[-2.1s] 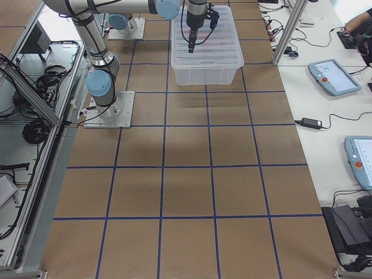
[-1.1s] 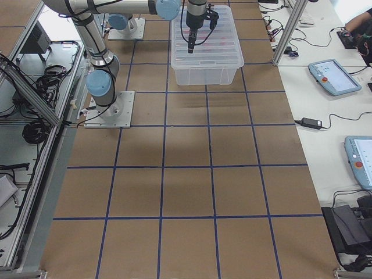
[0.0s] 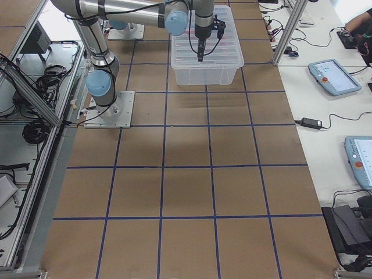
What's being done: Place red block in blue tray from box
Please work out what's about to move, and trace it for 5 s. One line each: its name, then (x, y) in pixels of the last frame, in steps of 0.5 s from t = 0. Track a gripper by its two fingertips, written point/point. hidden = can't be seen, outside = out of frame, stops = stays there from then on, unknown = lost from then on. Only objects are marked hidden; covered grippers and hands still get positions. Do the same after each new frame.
clear plastic box lid: (206, 35) (206, 35) (206, 35) (206, 35) (206, 36) (206, 37) (206, 39) (206, 42) (206, 46) (206, 47) (206, 49)
robot's right gripper: (202, 48)/(200, 60) (204, 58)/(202, 70) (204, 62)/(202, 73) (203, 63)/(202, 75) (203, 65)/(202, 76) (203, 66)/(202, 78) (204, 70)/(203, 81) (204, 74)/(204, 85) (205, 80)/(205, 91) (204, 82)/(205, 93) (204, 84)/(206, 96)

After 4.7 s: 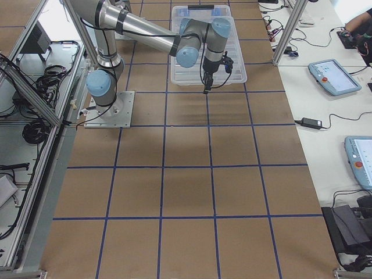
clear plastic box lid: (206, 48) (206, 51) (206, 54) (206, 57) stops
robot's left gripper: outside outside outside/(206, 1) (206, 3)/(209, 10) (204, 14)/(207, 22) (202, 21)/(206, 28) (201, 24)/(205, 32) (202, 30)/(205, 37) (200, 32)/(202, 38) (202, 31)/(204, 34) (204, 21)/(206, 23)
robot's right gripper: (204, 83)/(206, 94) (204, 87)/(206, 98) (204, 91)/(207, 102) (203, 95)/(207, 106) (204, 96)/(207, 108) (208, 89)/(211, 101) stops

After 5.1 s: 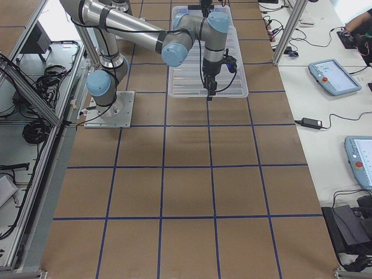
clear plastic box lid: (206, 59) (206, 59) (206, 59) (206, 59) (206, 59) (206, 55) (207, 48) (206, 42) (206, 39) (205, 35) (205, 34)
robot's left gripper: (204, 17)/(205, 19) (204, 1)/(206, 3) outside (199, 4)/(200, 6) (199, 11)/(200, 13) (200, 1)/(202, 6) outside outside outside outside outside
robot's right gripper: (206, 88)/(209, 100) (206, 89)/(209, 101) (205, 97)/(207, 109) (202, 101)/(204, 114) (202, 99)/(204, 113) (203, 96)/(204, 109) (204, 86)/(205, 98) (204, 77)/(204, 89) (203, 70)/(202, 81) (202, 65)/(201, 76) (203, 63)/(202, 74)

